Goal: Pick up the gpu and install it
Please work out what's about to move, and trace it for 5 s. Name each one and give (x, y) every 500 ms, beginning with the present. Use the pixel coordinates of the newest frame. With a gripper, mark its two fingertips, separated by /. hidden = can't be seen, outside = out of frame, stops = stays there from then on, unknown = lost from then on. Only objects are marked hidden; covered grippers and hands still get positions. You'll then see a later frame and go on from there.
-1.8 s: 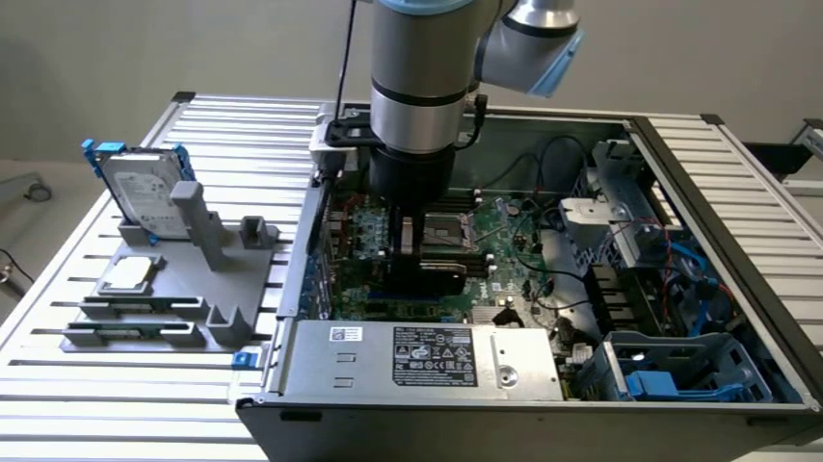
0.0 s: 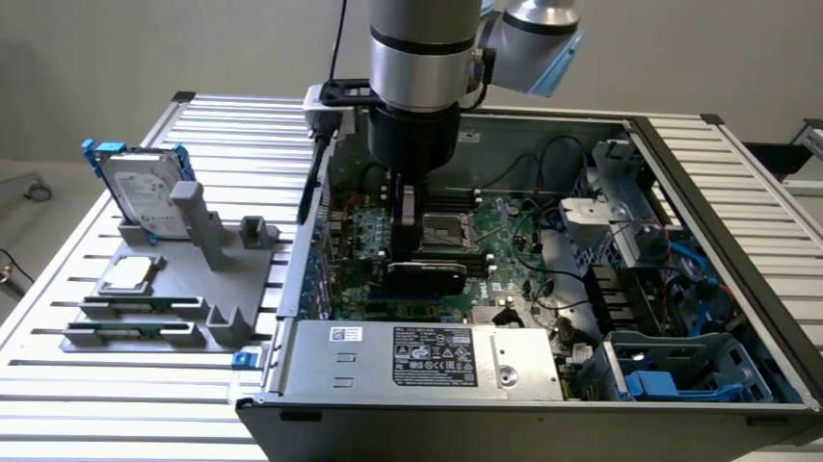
gripper: (402, 232)/(402, 256) (402, 235)/(402, 246) (402, 240)/(402, 240) (402, 240)/(402, 240) (402, 240)/(402, 240) (402, 240)/(402, 241) (396, 243)/(396, 244) (394, 247)/(394, 247) (394, 252)/(394, 252) stops

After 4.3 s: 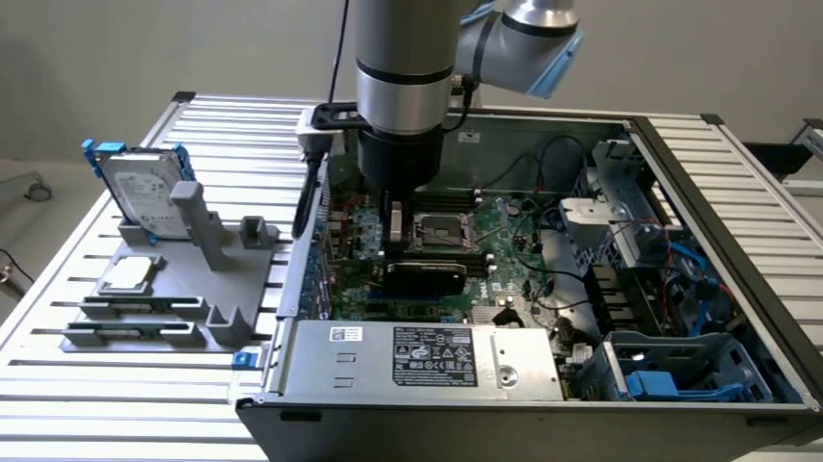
gripper: (394, 255)/(394, 255) (394, 256)/(394, 256) (394, 257)/(394, 257) (394, 258)/(394, 258) (394, 259)/(394, 259) (394, 260)/(394, 261) (394, 260)/(394, 260) (394, 252)/(394, 252) (385, 250)/(385, 250) (372, 249)/(372, 249) (364, 246)/(364, 247)

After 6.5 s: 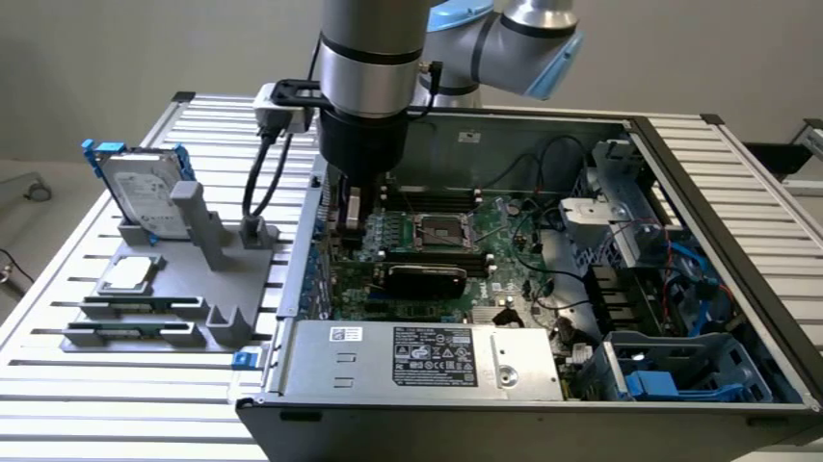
gripper: (352, 245)/(352, 246) (349, 246)/(349, 247) (344, 247)/(344, 247) (342, 246)/(342, 246) (342, 246)/(341, 247) (341, 246)/(341, 246) (340, 245)/(339, 245) (338, 244)/(338, 244) stops

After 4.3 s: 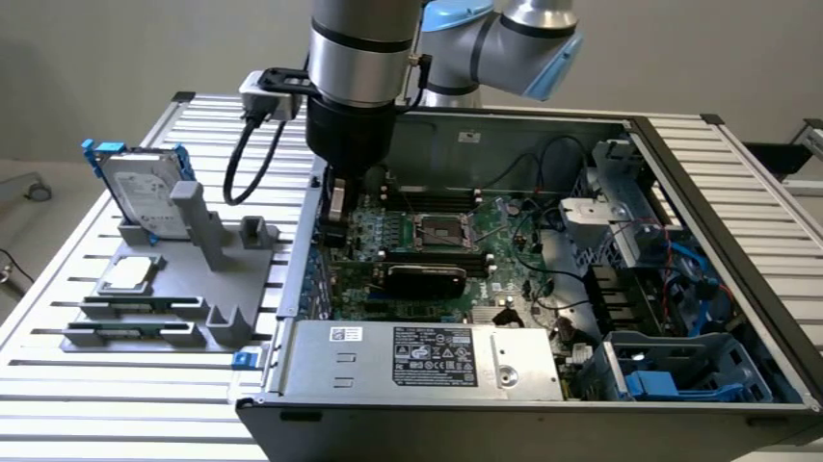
gripper: (335, 243)/(335, 243) (334, 241)/(333, 241) (334, 240)/(334, 240) (334, 241)/(334, 241) (334, 243)/(334, 244) (334, 245)/(334, 246) (335, 241)/(335, 241) (342, 236)/(341, 236) (354, 236)/(354, 236) (372, 237)/(372, 237) (390, 238)/(390, 238)

